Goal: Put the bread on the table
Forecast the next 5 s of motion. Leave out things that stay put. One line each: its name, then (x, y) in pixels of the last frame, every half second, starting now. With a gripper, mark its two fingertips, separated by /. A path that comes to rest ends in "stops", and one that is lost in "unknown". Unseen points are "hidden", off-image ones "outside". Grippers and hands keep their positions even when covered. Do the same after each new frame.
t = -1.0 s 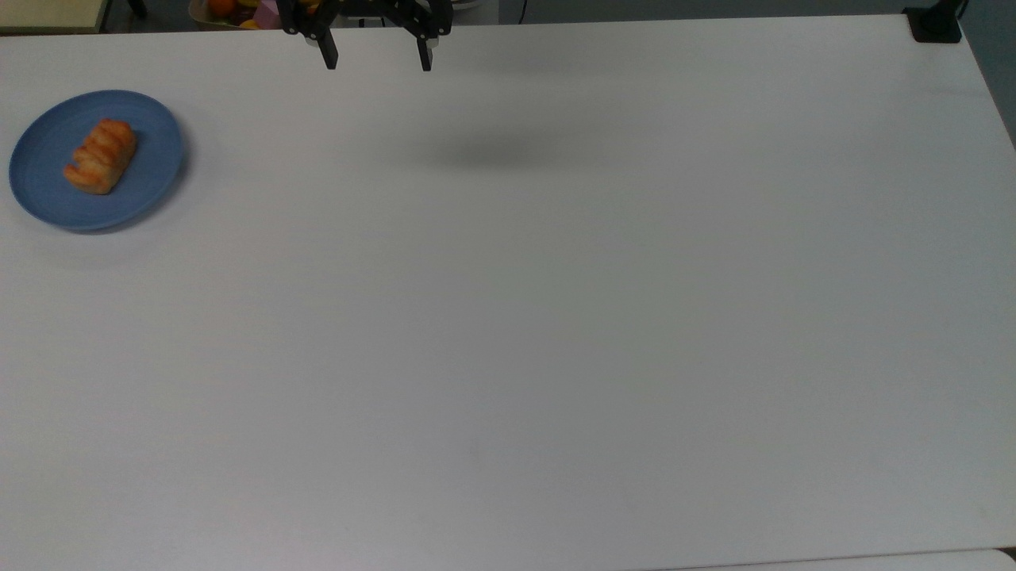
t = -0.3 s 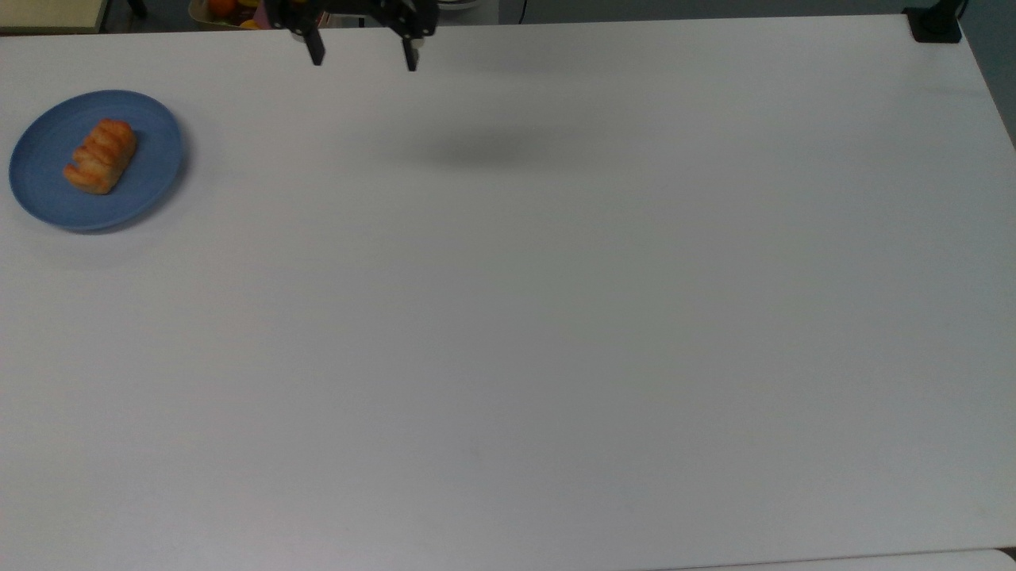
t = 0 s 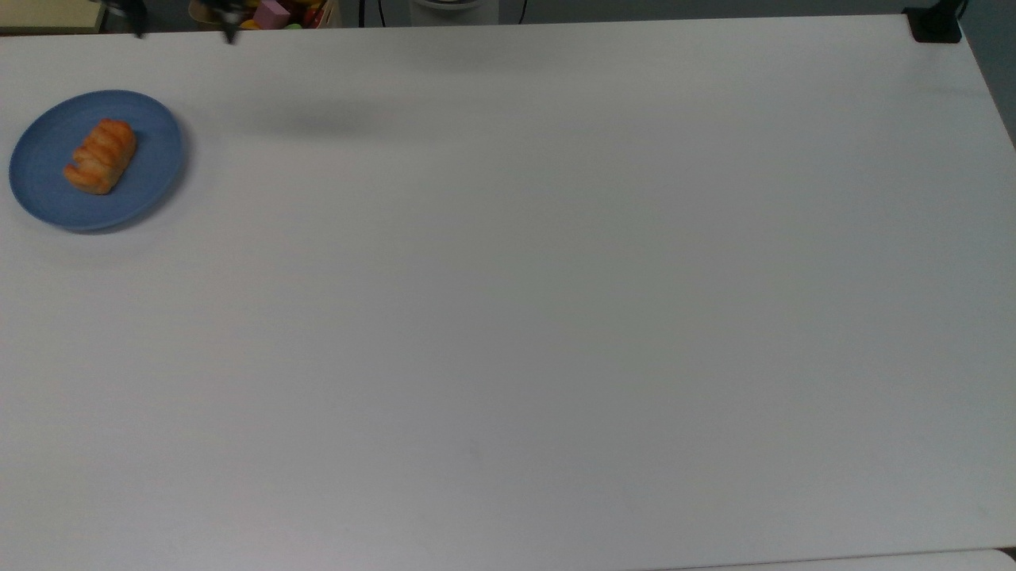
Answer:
golden bread pastry: (100, 155) (100, 155) (100, 155) (100, 155) (97, 158) (115, 140) (158, 108) (435, 78) (694, 57) (770, 102) (780, 119)
black two-finger gripper: (140, 36)/(232, 43) (17, 57)/(101, 73) (22, 97)/(95, 116) (58, 143)/(123, 165) (85, 152)/(109, 167) (105, 132)/(127, 145) (147, 96)/(170, 107) (418, 67)/(442, 71) (685, 48)/(706, 49) (757, 99)/(781, 99) (766, 120)/(797, 119)

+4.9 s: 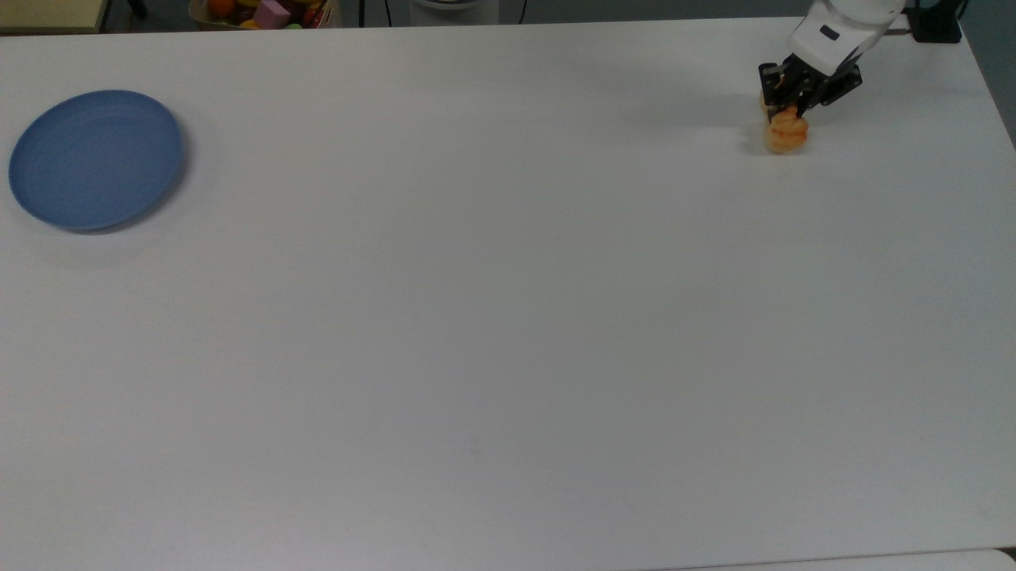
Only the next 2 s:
black two-finger gripper: (770, 117)/(797, 116) (748, 133)/(797, 136) (745, 130)/(806, 133) (749, 122)/(819, 126) (456, 96)/(544, 104)

